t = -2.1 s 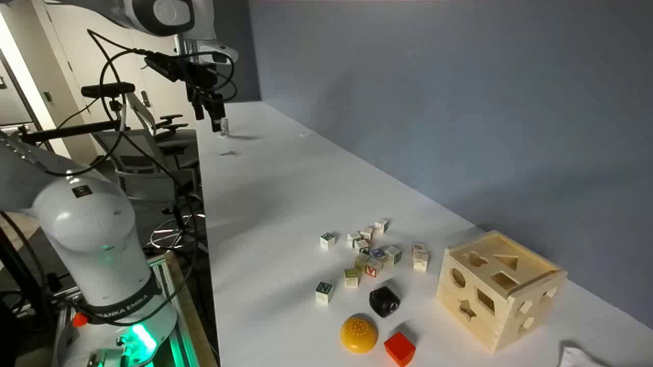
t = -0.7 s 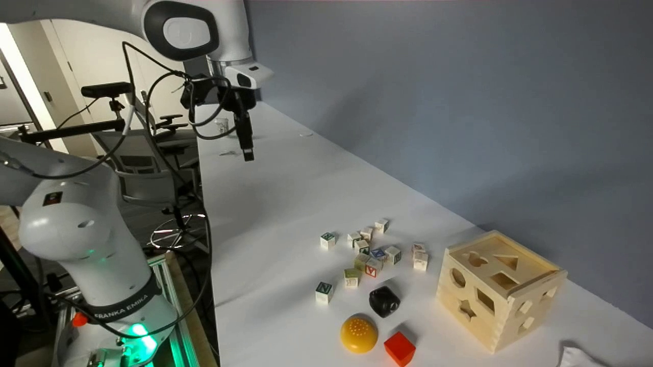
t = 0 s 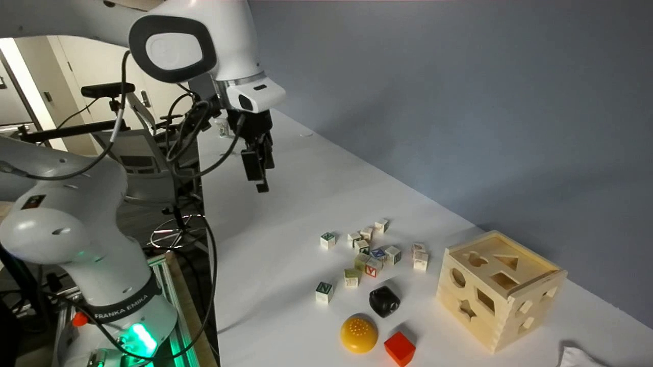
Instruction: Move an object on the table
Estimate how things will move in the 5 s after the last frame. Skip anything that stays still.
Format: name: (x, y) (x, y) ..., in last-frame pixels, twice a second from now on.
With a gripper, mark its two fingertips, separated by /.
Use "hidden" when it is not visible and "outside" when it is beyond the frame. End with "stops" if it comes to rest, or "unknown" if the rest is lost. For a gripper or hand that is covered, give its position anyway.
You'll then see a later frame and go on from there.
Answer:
gripper: (264, 191)/(271, 169) (274, 216)/(287, 189) (277, 264)/(295, 233) (279, 272)/(296, 240) (301, 281)/(313, 248) (314, 313)/(321, 276) (338, 336)/(341, 296) (351, 347)/(350, 308) (358, 354)/(356, 314) (359, 350)/(357, 319) (355, 345)/(355, 313)

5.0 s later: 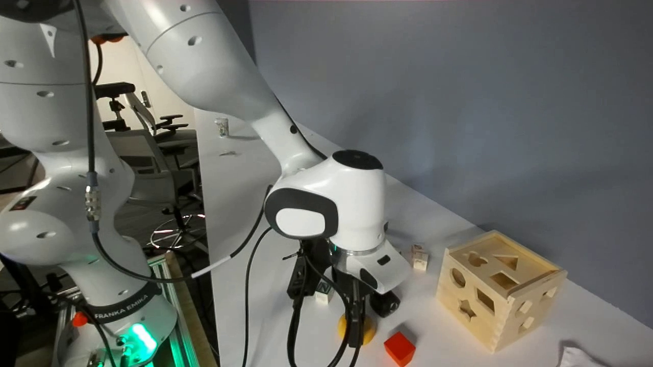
yellow toy burger bun: (356, 328) (350, 310) (364, 318) (386, 334) (394, 348) stops
gripper: (355, 345)/(355, 313) (342, 326)/(350, 292) (354, 335)/(367, 299) (377, 351)/(389, 313) (386, 364)/(396, 328) (387, 365)/(397, 328) (396, 363)/(404, 328) (392, 360)/(400, 327) (391, 361)/(401, 325) (390, 358)/(400, 319) (377, 340)/(378, 303)

